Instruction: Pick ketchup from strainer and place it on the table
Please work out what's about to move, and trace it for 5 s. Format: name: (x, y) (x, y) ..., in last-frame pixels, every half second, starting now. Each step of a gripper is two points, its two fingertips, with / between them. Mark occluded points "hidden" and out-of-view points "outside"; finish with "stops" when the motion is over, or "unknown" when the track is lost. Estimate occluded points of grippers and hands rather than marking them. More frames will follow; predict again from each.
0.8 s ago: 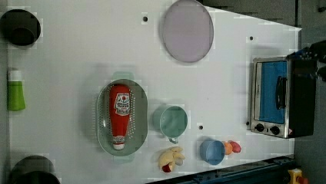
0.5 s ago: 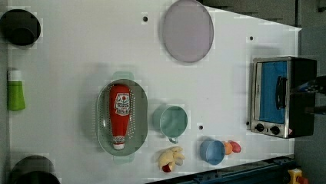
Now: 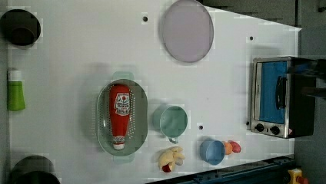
red ketchup bottle: (120, 114) (120, 114) (120, 114) (120, 114) (120, 113) (119, 112) (134, 108) (158, 96) (187, 81) (237, 60) (255, 72)
black robot gripper: (287, 69)/(302, 91) (182, 102)/(186, 102) (138, 121)/(144, 122) (119, 123)/(130, 123) (111, 118)/(127, 118) (111, 113)/(126, 114) (125, 112)/(140, 113) (147, 98)/(165, 100) (174, 81)/(194, 85) (225, 58)/(244, 64) (244, 70)/(261, 75)

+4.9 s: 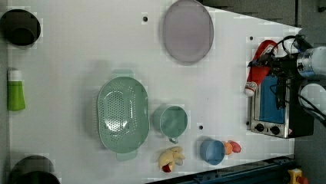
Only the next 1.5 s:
red ketchup bottle: (261, 66) (235, 89) (220, 93) (211, 90)
black robot gripper: (250, 64)/(267, 70) (225, 87)/(241, 90) (217, 90)/(234, 95) (216, 85)/(233, 93)

